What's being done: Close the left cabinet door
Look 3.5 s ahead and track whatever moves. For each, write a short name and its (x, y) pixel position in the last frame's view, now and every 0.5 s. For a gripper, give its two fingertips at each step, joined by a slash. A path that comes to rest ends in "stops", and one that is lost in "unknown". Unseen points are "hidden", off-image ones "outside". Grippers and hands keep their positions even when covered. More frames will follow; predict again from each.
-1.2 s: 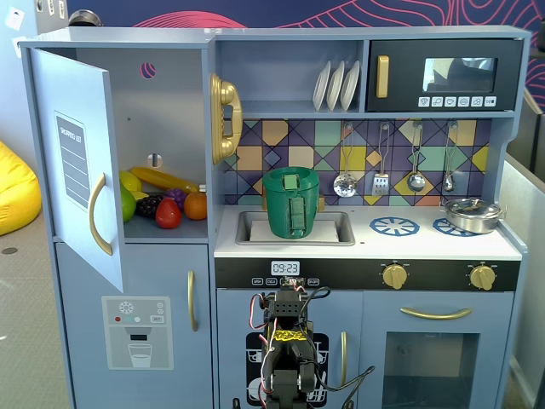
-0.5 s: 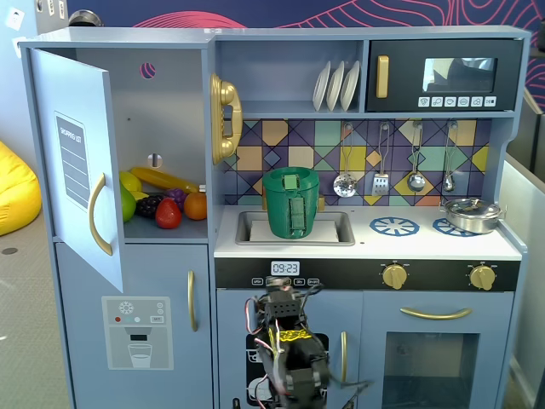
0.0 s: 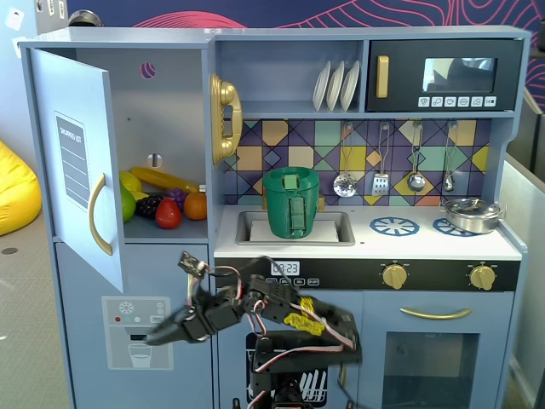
blue cabinet door with shopping list: (78, 159) (78, 159) (83, 158) (104, 153) (121, 144) stops
black robot gripper: (146, 343)/(147, 337) (65, 318)/(68, 306) (48, 294)/(53, 283) (97, 262)/(104, 253) (155, 227)/(165, 220) (201, 257)/(210, 253) (247, 288)/(255, 286) (284, 312)/(291, 312)

